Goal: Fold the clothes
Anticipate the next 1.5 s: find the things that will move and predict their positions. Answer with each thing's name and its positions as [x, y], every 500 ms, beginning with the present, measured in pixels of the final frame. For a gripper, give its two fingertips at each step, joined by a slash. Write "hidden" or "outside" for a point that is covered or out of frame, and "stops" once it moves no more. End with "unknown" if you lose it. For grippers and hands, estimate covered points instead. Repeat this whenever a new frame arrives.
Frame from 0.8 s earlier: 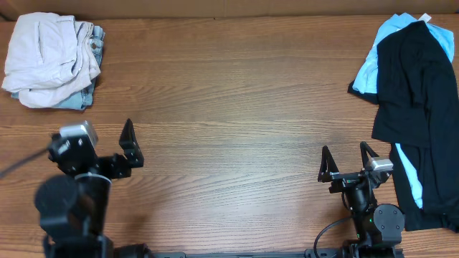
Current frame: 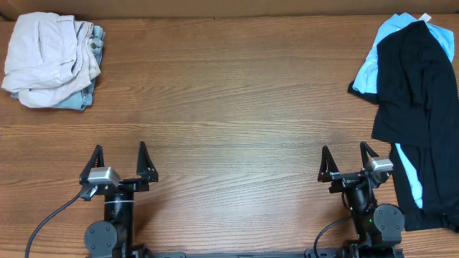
robot's left gripper: [102, 146]/[142, 142] [114, 154]/[150, 150] stops

